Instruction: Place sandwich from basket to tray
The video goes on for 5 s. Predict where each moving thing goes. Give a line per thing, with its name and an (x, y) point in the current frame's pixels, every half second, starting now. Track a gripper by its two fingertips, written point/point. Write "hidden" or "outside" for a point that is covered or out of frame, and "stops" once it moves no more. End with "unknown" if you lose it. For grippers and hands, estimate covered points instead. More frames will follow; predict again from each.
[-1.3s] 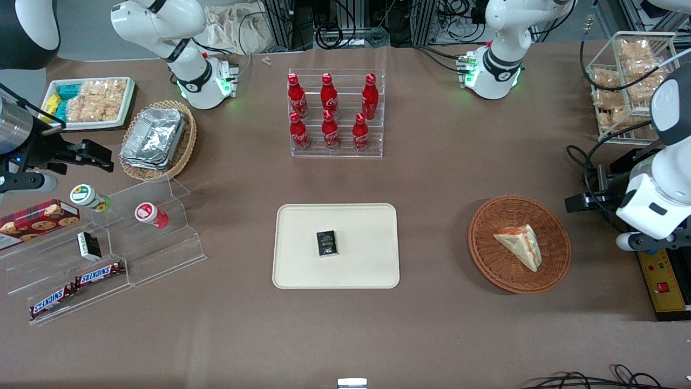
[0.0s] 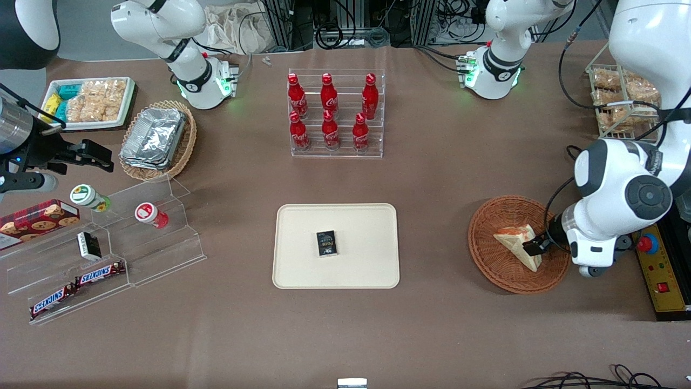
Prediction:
wrapped triangular sandwich: (520, 245) (520, 245) (520, 245) (520, 245) (529, 241) (551, 219) hidden hidden hidden hidden (379, 247)
gripper: (532, 252)/(555, 231) (522, 254)/(542, 232) (516, 254)/(535, 233) (518, 253)/(531, 237) (525, 247)/(532, 240) (562, 217)/(569, 214) (460, 218)/(468, 217) (396, 243)/(402, 243) (382, 245)/(389, 245) (373, 245)/(394, 245) (400, 248)/(434, 245)

